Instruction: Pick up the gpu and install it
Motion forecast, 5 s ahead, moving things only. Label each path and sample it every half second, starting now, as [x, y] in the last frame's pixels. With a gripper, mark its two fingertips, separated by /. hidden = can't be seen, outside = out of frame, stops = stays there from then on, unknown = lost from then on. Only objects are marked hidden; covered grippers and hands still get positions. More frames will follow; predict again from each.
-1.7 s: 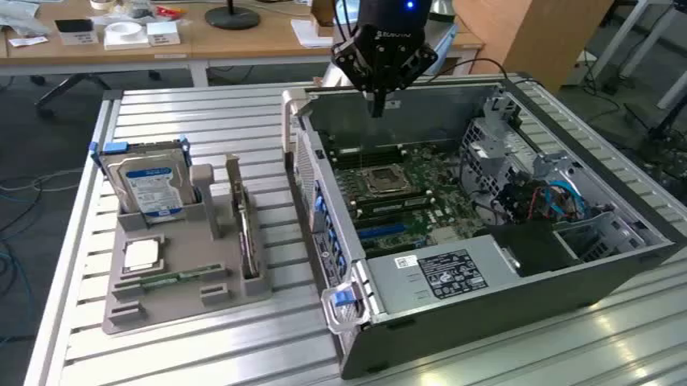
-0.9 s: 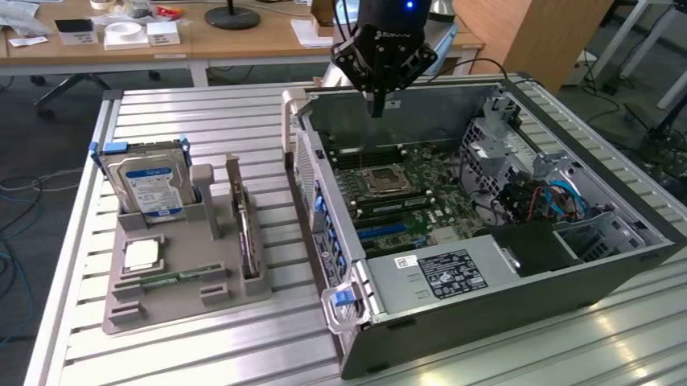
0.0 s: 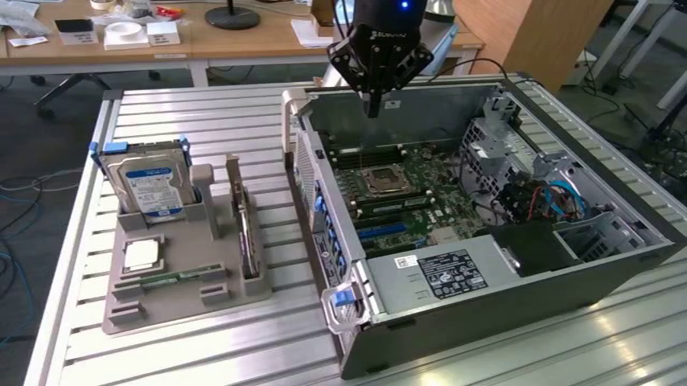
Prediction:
black two-finger robot gripper: [370, 116]/[376, 116] [366, 116]/[372, 116] [362, 117]/[368, 117] [357, 117]/[363, 117] [352, 118]/[357, 118] [347, 118]/[352, 118] [341, 119]/[347, 119] [335, 119]/[340, 119] [327, 120]/[333, 120] [322, 121]/[327, 121] [316, 121]/[321, 121]

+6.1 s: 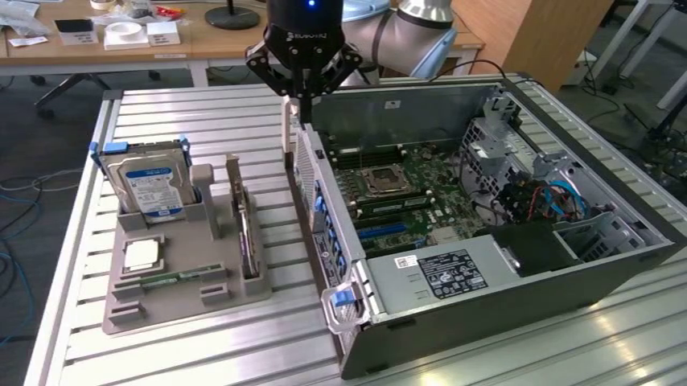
black two-finger robot gripper: [303, 122]/[308, 122] [296, 123]/[302, 123] [289, 123]/[296, 123] [283, 124]/[290, 124] [277, 124]/[284, 124] [272, 124]/[278, 124] [266, 125]/[272, 125] [260, 126]/[266, 126] [254, 126]/[260, 126] [247, 127]/[254, 127] [240, 129]/[247, 129]

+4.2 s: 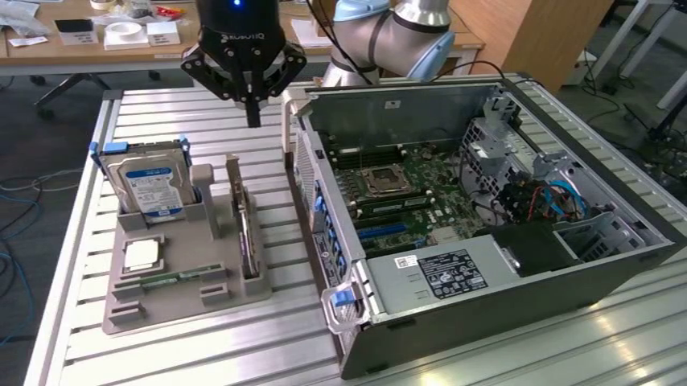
black two-finger robot gripper: [251, 127]/[258, 127] [244, 128]/[251, 128] [237, 130]/[244, 130] [230, 131]/[238, 131] [224, 133]/[231, 133] [222, 137]/[229, 137] [221, 142]/[228, 141] [220, 147]/[228, 146] [220, 152]/[227, 151] [219, 158]/[227, 157] [219, 161]/[227, 159]

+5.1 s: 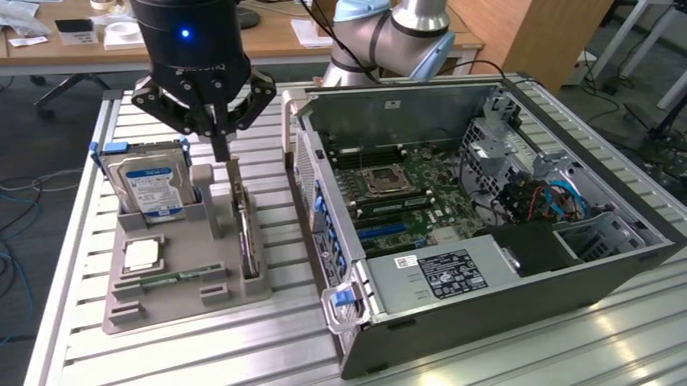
black two-finger robot gripper: [219, 161]/[227, 160] [219, 164]/[227, 163] [219, 165]/[227, 164] [219, 165]/[227, 164] [216, 166]/[229, 164] [211, 166]/[234, 163] [210, 168]/[236, 164] [209, 169]/[237, 166] stops

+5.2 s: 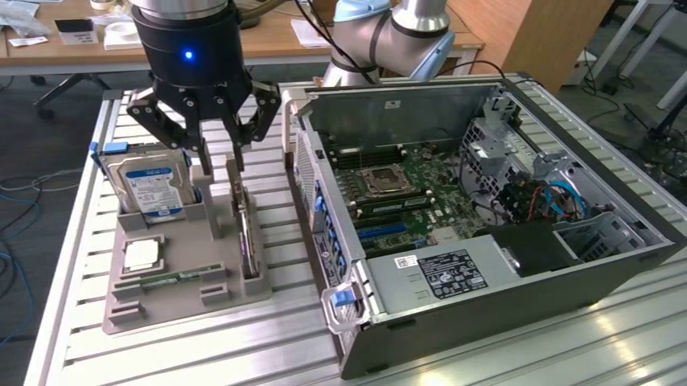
black two-finger robot gripper: [207, 174]/[240, 170] [208, 175]/[240, 171] [208, 176]/[241, 172] [209, 178]/[241, 174] [209, 180]/[241, 176] [209, 181]/[241, 178] [209, 183]/[242, 179] [210, 184]/[242, 181] stops

